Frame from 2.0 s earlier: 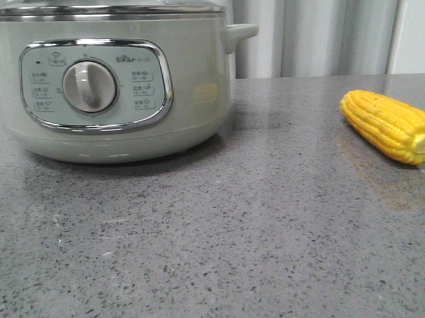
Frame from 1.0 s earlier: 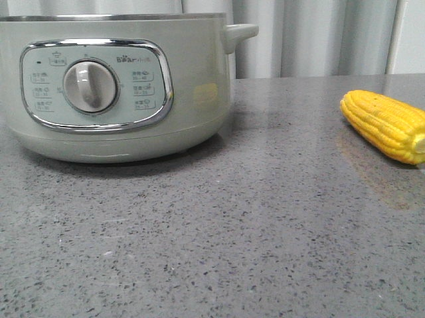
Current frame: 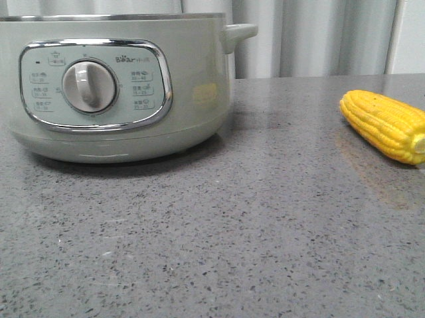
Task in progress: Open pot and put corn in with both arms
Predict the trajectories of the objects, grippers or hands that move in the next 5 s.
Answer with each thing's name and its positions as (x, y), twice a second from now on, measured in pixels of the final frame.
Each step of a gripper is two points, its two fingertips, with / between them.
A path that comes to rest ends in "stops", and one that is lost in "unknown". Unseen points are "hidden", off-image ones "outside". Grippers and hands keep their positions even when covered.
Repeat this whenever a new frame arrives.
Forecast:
yellow corn cob: (388, 127) (388, 127) (388, 127) (353, 28) hidden hidden hidden hidden hidden hidden hidden
right gripper: outside outside (360, 142)/(422, 130) (336, 30)/(401, 23) outside outside outside outside outside outside outside

